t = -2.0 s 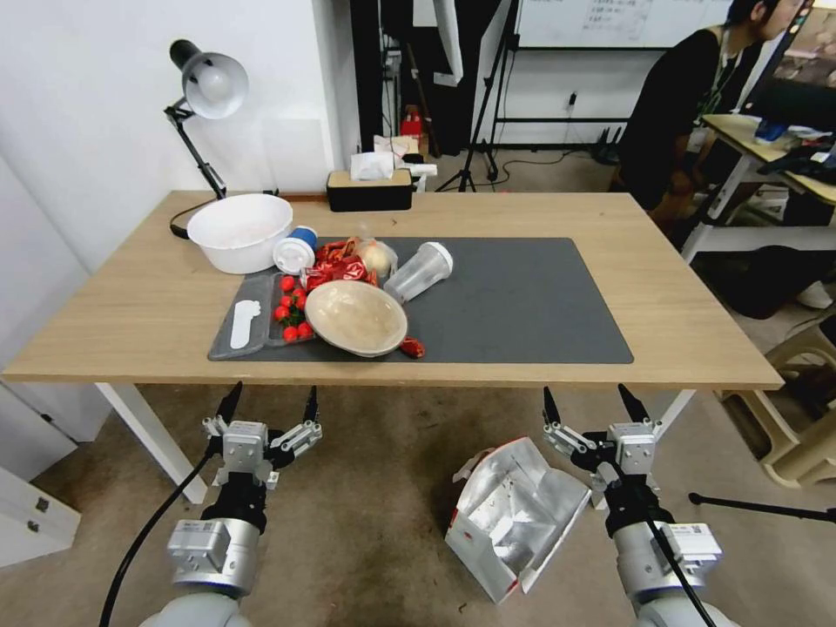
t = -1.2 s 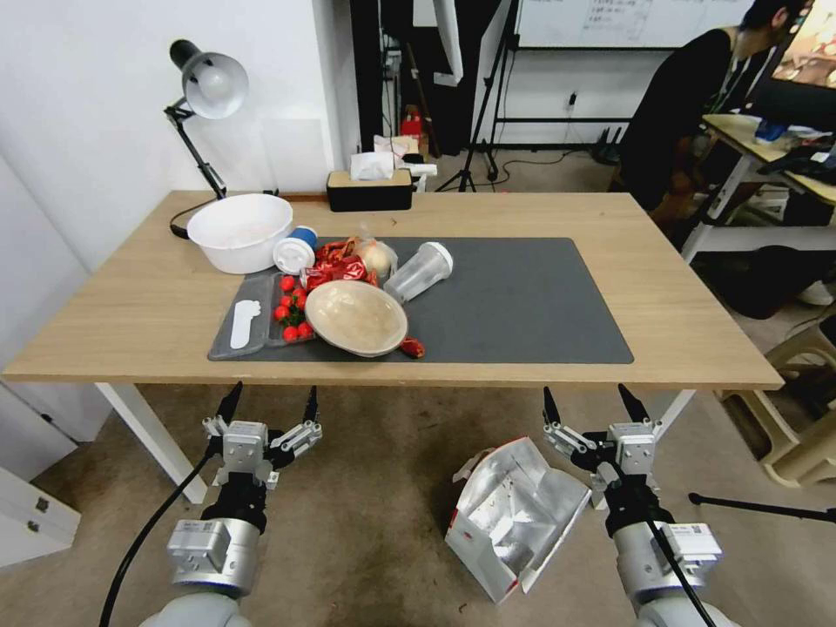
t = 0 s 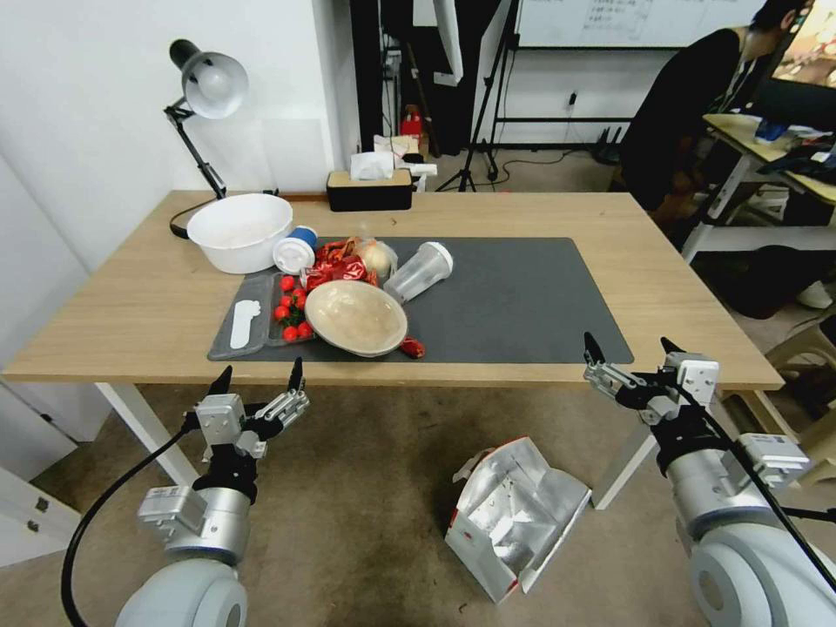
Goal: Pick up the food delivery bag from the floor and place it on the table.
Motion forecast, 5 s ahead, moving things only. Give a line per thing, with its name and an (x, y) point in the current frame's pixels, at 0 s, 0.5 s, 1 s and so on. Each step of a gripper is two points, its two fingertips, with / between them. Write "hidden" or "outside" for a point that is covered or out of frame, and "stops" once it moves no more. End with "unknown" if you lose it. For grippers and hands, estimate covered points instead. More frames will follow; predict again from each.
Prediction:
red and white food delivery bag: (515, 519) (515, 519) (517, 515) (519, 511) (520, 508) (522, 506) (524, 502) (526, 499) (528, 495) (530, 492) (533, 487)
robot's right gripper: (663, 339)/(589, 334) (658, 342)/(585, 337) (655, 344)/(582, 340) stops

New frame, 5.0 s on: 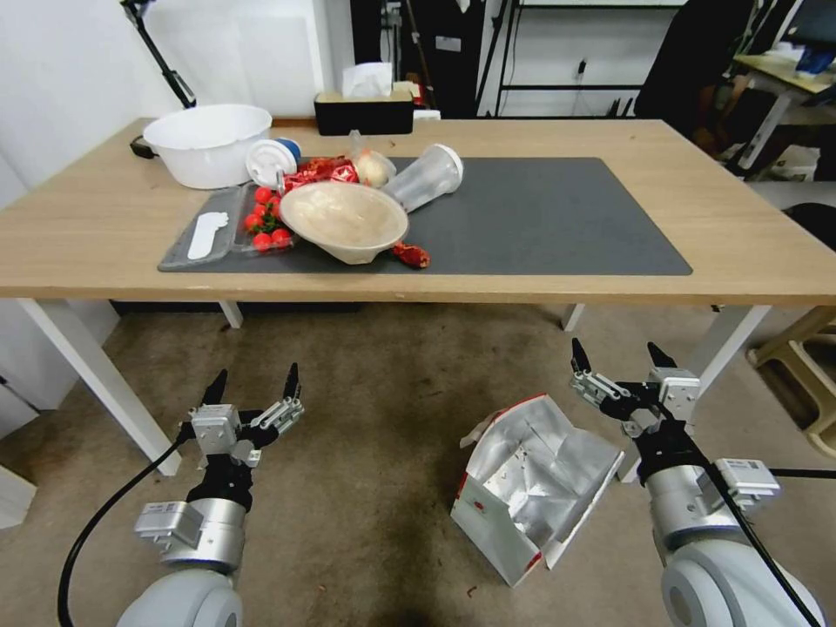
red and white food delivery bag: (533, 487) (535, 484) (537, 480) (539, 476) (540, 472) (542, 468) (543, 464) (546, 460) (550, 453) stops
robot's right gripper: (650, 344)/(577, 340) (650, 344)/(577, 340) (651, 343)/(577, 339) (651, 344)/(578, 340) (650, 345)/(577, 341) (649, 346)/(577, 342) (650, 347)/(577, 343) (650, 347)/(577, 343) (650, 347)/(577, 343) (656, 359)/(583, 352) (687, 419)/(620, 393)

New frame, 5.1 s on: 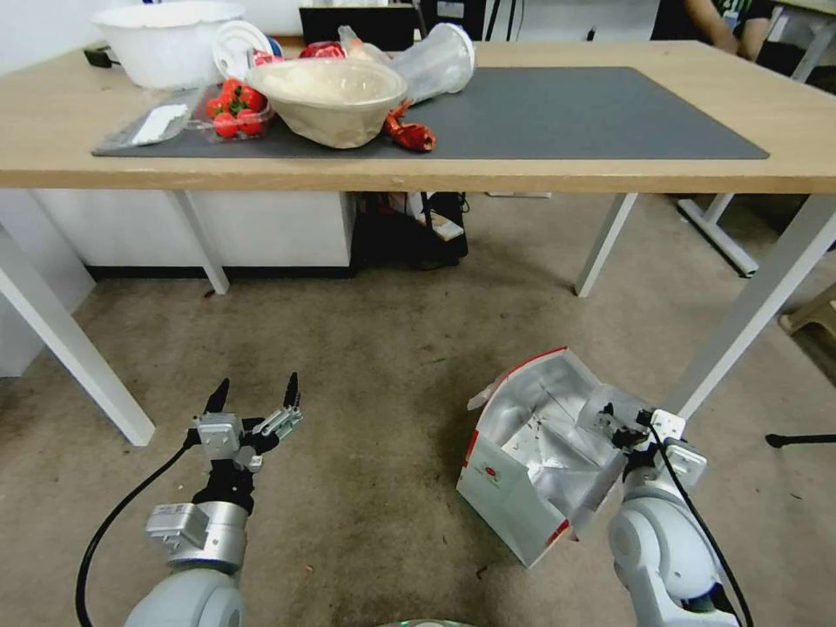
red and white food delivery bag: (550, 453) (550, 453) (550, 455) (545, 461) (542, 470) (546, 486) (575, 504) (575, 513) (575, 517) (575, 522) (573, 525)
robot's right gripper: (679, 427)/(615, 400) (654, 445)/(603, 417) (638, 443)/(617, 431) (629, 427)/(629, 426) (567, 364)/(567, 364) (514, 358)/(514, 359) (528, 381)/(528, 381) (525, 388)/(525, 388) (522, 393)/(522, 394) (521, 400)/(521, 400) (520, 404)/(520, 404)

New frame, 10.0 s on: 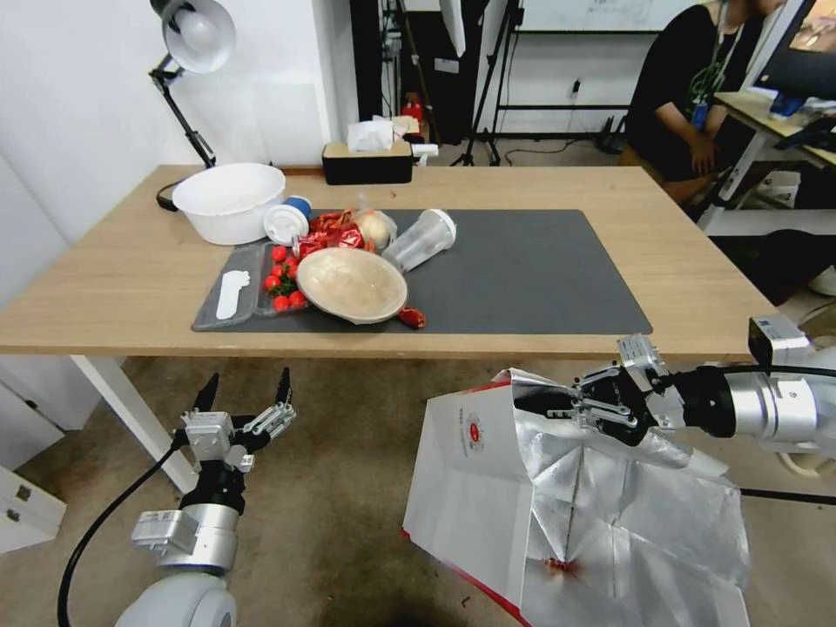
red and white food delivery bag: (573, 526) (573, 526) (573, 525) (572, 523) (560, 487) (553, 375) (577, 272) (597, 255) (601, 244) (602, 244) (583, 219)
robot's right gripper: (520, 405)/(520, 405) (520, 405)/(520, 406) (520, 405)/(520, 405) (521, 403)/(521, 404) (521, 403)/(521, 403) (520, 322)/(520, 322) (636, 103)/(635, 103) (665, 142)/(665, 142) (684, 161)/(683, 161) (687, 162)/(687, 162) (710, 159)/(684, 147)

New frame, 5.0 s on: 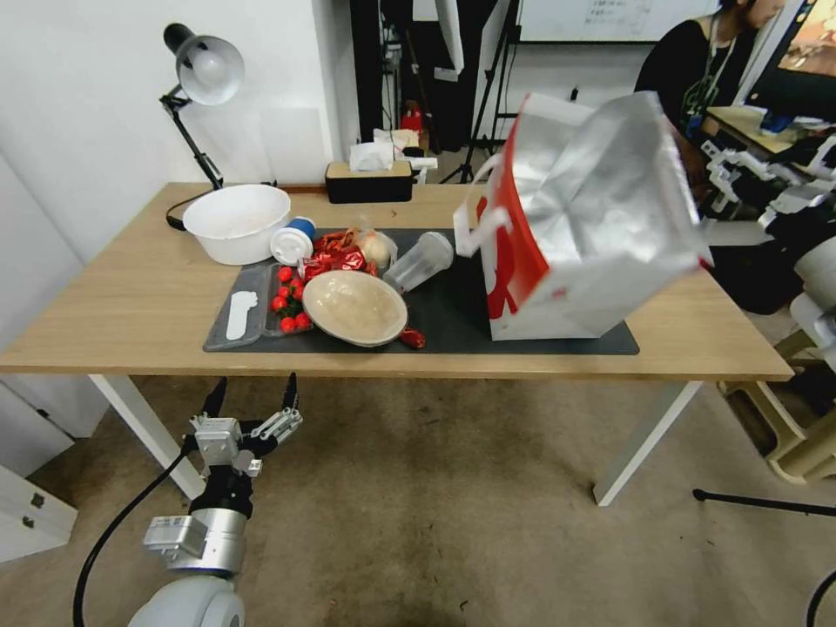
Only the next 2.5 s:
red and white food delivery bag: (583, 219) (556, 223) stops
robot's right gripper: (710, 159)/(684, 147) (671, 146)/(645, 156) (583, 282)/(531, 320) (638, 332)/(568, 345) (640, 365)/(571, 370) (637, 368)/(568, 372)

